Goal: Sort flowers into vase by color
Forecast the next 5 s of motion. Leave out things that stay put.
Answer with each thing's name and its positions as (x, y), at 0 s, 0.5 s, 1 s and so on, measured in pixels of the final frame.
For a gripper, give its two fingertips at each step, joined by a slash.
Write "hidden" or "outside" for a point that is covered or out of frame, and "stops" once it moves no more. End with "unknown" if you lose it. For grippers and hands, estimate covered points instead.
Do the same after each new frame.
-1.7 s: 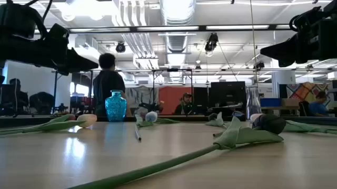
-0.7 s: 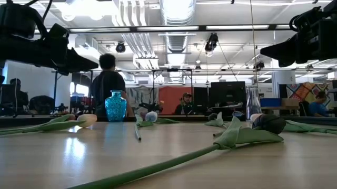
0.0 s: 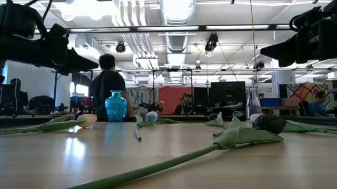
red tulip: (48, 122) (48, 122) (48, 122) (48, 122) (48, 122) (48, 122) (48, 122) (48, 122) (81, 101) (114, 79) (149, 68)
peach tulip: (46, 128) (46, 128) (46, 128) (46, 128) (46, 128) (46, 128) (46, 128) (46, 128) (51, 128) (55, 128) (63, 127)
light blue tulip: (142, 124) (142, 124) (142, 124) (142, 124) (142, 124) (142, 124) (142, 124) (142, 124) (142, 124) (142, 124) (152, 124)
robot's left gripper: (98, 67)/(98, 67) (100, 52)/(100, 52) (108, 62)/(108, 62) (111, 80)/(111, 80) (73, 97)/(73, 97) (67, 104)/(67, 104) (56, 112)/(60, 112) (49, 122)/(58, 122) (54, 123)/(54, 123) (99, 94)/(99, 94) (157, 61)/(157, 61)

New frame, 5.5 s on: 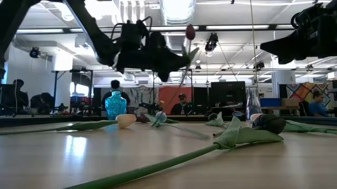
red tulip: (185, 63) (199, 54) (201, 48) (199, 50) (199, 52) (200, 49) (222, 36) (247, 37) (250, 50) (252, 64) (252, 70)
light blue tulip: (170, 124) (217, 123) stops
robot's left gripper: (191, 61)/(191, 61) (200, 43)/(200, 43) (203, 36)/(203, 36) (202, 42)/(202, 42) (201, 44)/(201, 44) (201, 47)/(200, 46) (196, 59)/(196, 57) (196, 60)/(196, 57) (195, 60)/(195, 57) (194, 60)/(195, 58) (193, 63)/(194, 60)
robot's right gripper: (261, 51)/(261, 51) (262, 22)/(262, 22) (250, 25)/(249, 26) (222, 32)/(223, 34) (194, 35)/(196, 40) (194, 32)/(194, 32) (225, 17)/(225, 17) (245, 23)/(245, 23) (245, 34)/(245, 34) (247, 51)/(247, 51) (247, 54)/(252, 52)

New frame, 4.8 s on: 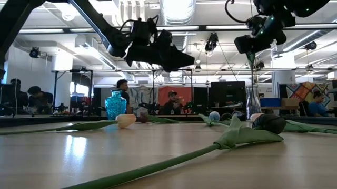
red tulip: (252, 70) (251, 68) (252, 60) (251, 65) (251, 70) (252, 73) (263, 73) stops
robot's left gripper: (194, 62)/(194, 59) (193, 64)/(194, 61) (191, 70)/(192, 67) (190, 72)/(190, 70) (190, 70)/(191, 69) (190, 70)/(191, 69) (191, 68)/(191, 67) (194, 62)/(194, 62) (196, 66)/(196, 66) (175, 63)/(175, 63) (159, 56)/(159, 56)
robot's right gripper: (247, 54)/(250, 53) (246, 52)/(254, 50) (248, 40)/(255, 39) (261, 22)/(264, 22) (253, 36)/(254, 36) (252, 32)/(257, 31) (261, 15)/(263, 15) (271, 18)/(271, 18) (275, 35)/(275, 35) (270, 35)/(270, 35) (252, 40)/(252, 40)

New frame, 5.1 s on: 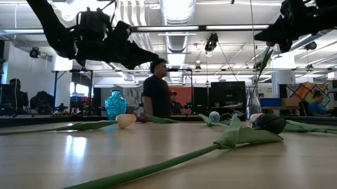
white tulip: (289, 124) (289, 124) (289, 124) (288, 124) (284, 122) (252, 94) (219, 55) (203, 40) (197, 38) stops
robot's left gripper: (159, 57)/(159, 57) (157, 62)/(157, 62) (156, 65)/(156, 65) (156, 66)/(156, 66) (156, 66)/(156, 66) (159, 55)/(159, 55) (167, 39)/(167, 38) (193, 38)/(193, 33) (193, 32)/(193, 27) (196, 28)/(197, 26) (196, 27)/(196, 27)
robot's right gripper: (252, 44)/(252, 44) (253, 77)/(255, 79) (264, 104)/(272, 105) (267, 124)/(277, 123) (265, 124)/(267, 124) (236, 89)/(236, 89) (206, 37)/(206, 37) (189, 24)/(189, 25) (188, 22)/(188, 22) (187, 19)/(187, 19) (187, 19)/(187, 22)

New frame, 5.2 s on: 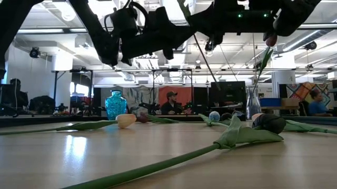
white tulip: (195, 36) (193, 38) (186, 38) (165, 44) (144, 49) (123, 55) (122, 66) (120, 73) (120, 78) (122, 81) (122, 81)
robot's left gripper: (196, 29)/(196, 29) (195, 33)/(195, 33) (187, 34)/(187, 34) (161, 39)/(161, 39) (140, 41)/(140, 41) (126, 50)/(126, 50) (124, 63)/(124, 63) (122, 66)/(124, 66) (117, 61)/(121, 62) (112, 64)/(115, 64) (110, 76)/(112, 76)
robot's right gripper: (187, 20)/(189, 25) (198, 17)/(200, 23) (204, 19)/(206, 24) (210, 31)/(210, 31) (210, 31)/(210, 31) (210, 32)/(210, 32) (210, 32)/(210, 32) (210, 32)/(210, 32) (211, 34)/(211, 34) (208, 42)/(208, 42) (207, 49)/(207, 49)

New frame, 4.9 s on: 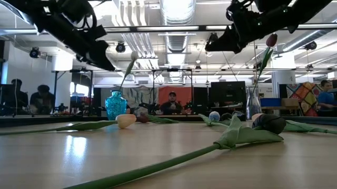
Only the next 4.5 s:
peach tulip: (73, 127) (73, 127) (73, 127) (78, 111) (98, 75) (120, 47) (120, 49) (119, 58) (113, 71) (121, 77)
robot's left gripper: (112, 70)/(114, 71) (103, 100)/(103, 99) (104, 121)/(105, 121) (111, 123)/(111, 123) (131, 54)/(131, 54) (127, 19)/(127, 19) (123, 21)/(123, 21) (120, 34)/(120, 34) (113, 50)/(114, 50) (119, 63)/(124, 64)
robot's right gripper: (207, 49)/(207, 49) (221, 43)/(221, 43) (224, 45)/(224, 45) (222, 47)/(222, 47) (221, 46)/(221, 46) (219, 40)/(219, 40) (218, 40)/(218, 40) (218, 38)/(218, 38) (216, 32)/(216, 32) (216, 32)/(216, 32)

